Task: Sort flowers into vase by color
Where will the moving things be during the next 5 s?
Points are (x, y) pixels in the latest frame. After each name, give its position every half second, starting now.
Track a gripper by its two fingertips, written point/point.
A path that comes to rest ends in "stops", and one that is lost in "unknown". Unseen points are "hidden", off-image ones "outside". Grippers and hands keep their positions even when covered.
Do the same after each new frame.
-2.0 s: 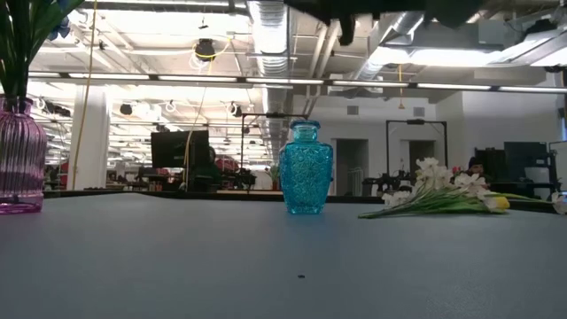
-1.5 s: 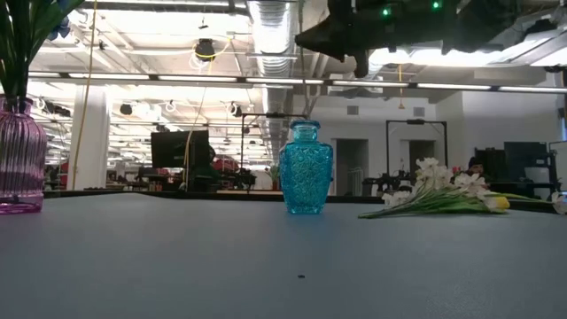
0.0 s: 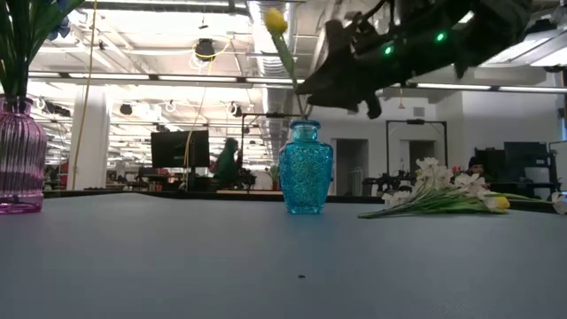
yellow tulip: (287, 64) (278, 70) stops
white flower bunch: (454, 194) (454, 194) (454, 194) (454, 194) (440, 192) (402, 159) (374, 102) hidden hidden (298, 13) (296, 25)
yellow tulip: (456, 206) (456, 206) (456, 206) (457, 207) (451, 207) (438, 206) (431, 205) stops
white flower bunch: (425, 191) (425, 191) (425, 191) (425, 192) (404, 193) (366, 187) (359, 177) (377, 195) stops
right gripper: (295, 89)/(307, 100) (352, 62)/(340, 95) (438, 147)/(460, 155) (420, 190)/(439, 196) (417, 200)/(434, 206) (406, 155)/(410, 156) (382, 81)/(386, 82) outside outside (294, 13)/(295, 19) (291, 31)/(292, 35)

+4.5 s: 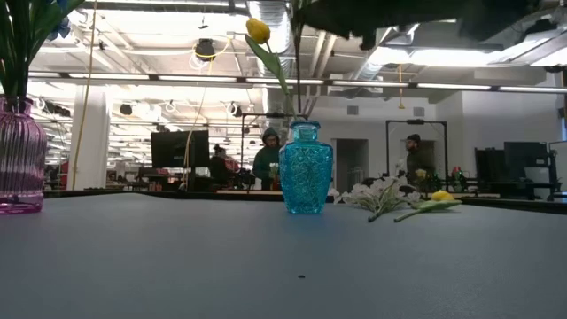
white flower bunch: (298, 13) (296, 25) (290, 40) (291, 53) (300, 62) stops
yellow tulip: (431, 205) (431, 205) (431, 205) (431, 205) (431, 205) (431, 205) (431, 205) (431, 205) (430, 205) (427, 155) (392, 78)
right gripper: (294, 13)/(295, 19) (291, 31)/(292, 35) (292, 51)/(293, 57) (301, 54)/(305, 65) (323, 31)/(332, 54) (376, 62)/(396, 80) (422, 110)/(453, 121) (411, 174)/(442, 179) (418, 212)/(435, 213) (424, 163)/(428, 163) (387, 84)/(391, 86)

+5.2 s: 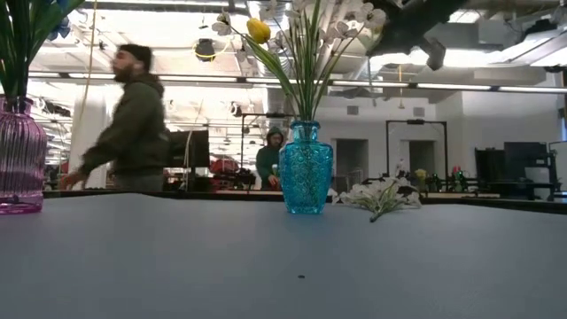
white flower bunch: (301, 64) (301, 64) (301, 64) (295, 64) (289, 64) (299, 64) (298, 64) (295, 64) stops
yellow tulip: (369, 50) (362, 36) (351, 38) (336, 46) (324, 53) (321, 63) (324, 67) (328, 68) (329, 73) (325, 82) (325, 82)
right gripper: (366, 53)/(369, 56) (360, 39)/(362, 41) (349, 40)/(351, 43) (337, 47)/(338, 50) (324, 55)/(325, 59) (319, 73)/(321, 81) (332, 73)/(333, 86) (347, 68)/(349, 85) (373, 89)/(380, 108) (398, 155)/(419, 169) (377, 183)/(398, 192)

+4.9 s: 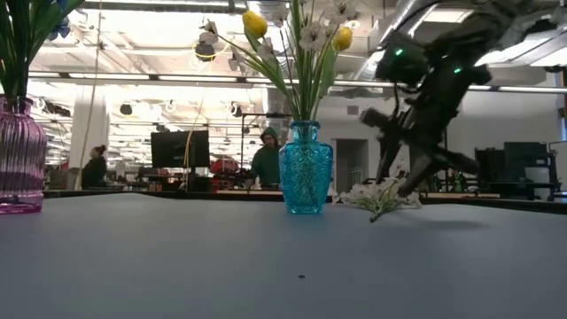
white flower bunch: (378, 196) (379, 166) (380, 137) (398, 53) (401, 42) (408, 28) (416, 13) (394, 4) (367, 12) (349, 20) (327, 36)
right gripper: (377, 188)/(399, 197) (379, 166)/(393, 171) (381, 144)/(387, 145) (399, 70)/(402, 73) (396, 52)/(399, 55) (399, 27)/(403, 30) (403, 0)/(408, 4) (399, 0)/(400, 0) (364, 5)/(365, 8) (343, 20)/(344, 24) (320, 46)/(321, 51)

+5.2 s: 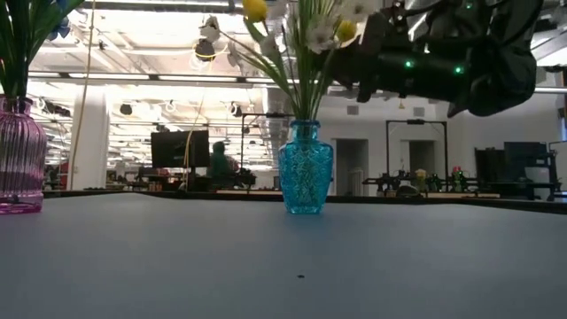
white flower bunch: (317, 43) (318, 49) (318, 55) (317, 61) stops
right gripper: (310, 58)/(311, 63) (311, 60)/(313, 69) (313, 63)/(316, 74) (356, 51)/(356, 68) (392, 30)/(396, 39) (411, 20)/(417, 24) (424, 19)/(427, 23) (433, 37)/(434, 41) (439, 71)/(440, 75) (441, 88)/(442, 92) (439, 94)/(439, 98)
left gripper: outside outside outside outside outside outside (153, 53)/(145, 62) (150, 72)/(143, 81) (152, 99)/(147, 107) (155, 108)/(151, 116) (154, 108)/(151, 115)

